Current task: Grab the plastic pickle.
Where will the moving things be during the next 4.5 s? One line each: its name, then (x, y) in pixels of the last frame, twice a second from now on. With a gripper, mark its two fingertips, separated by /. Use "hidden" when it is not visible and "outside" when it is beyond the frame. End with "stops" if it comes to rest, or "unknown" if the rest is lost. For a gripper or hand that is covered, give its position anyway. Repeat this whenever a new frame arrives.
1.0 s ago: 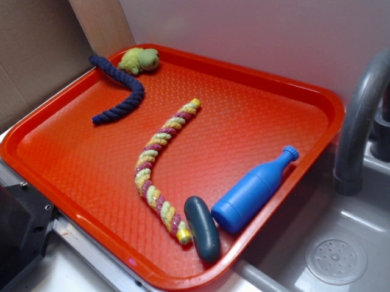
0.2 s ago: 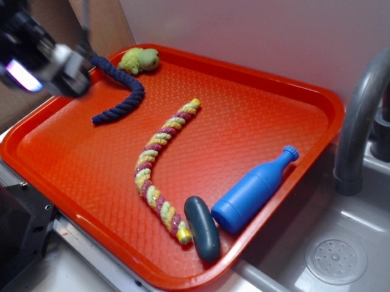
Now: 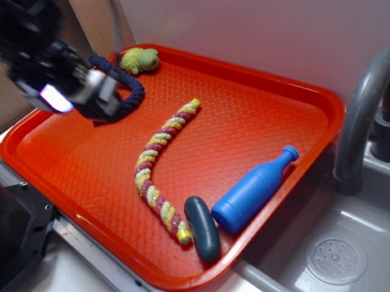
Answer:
dark green plastic pickle: (203, 229) (203, 229) (203, 230) (202, 233) (202, 237) (211, 238) (168, 216) (123, 185) (121, 180) (77, 135)
multicolored twisted rope: (161, 172) (161, 172) (160, 172) (159, 174) (158, 176) (157, 177) (151, 172) (147, 170) stops
blue plastic bottle: (252, 192) (252, 192) (253, 192) (254, 191) (255, 190) (258, 187) (247, 183) (253, 188) stops
robot's right gripper: (77, 102)/(114, 107) (138, 157)/(172, 174) (141, 159)/(174, 176) (174, 184)/(213, 211) (194, 218)/(237, 249) (201, 236)/(234, 259) (172, 219)/(191, 238) (120, 171)/(138, 184) (125, 172)/(141, 186) (73, 97)/(91, 102)

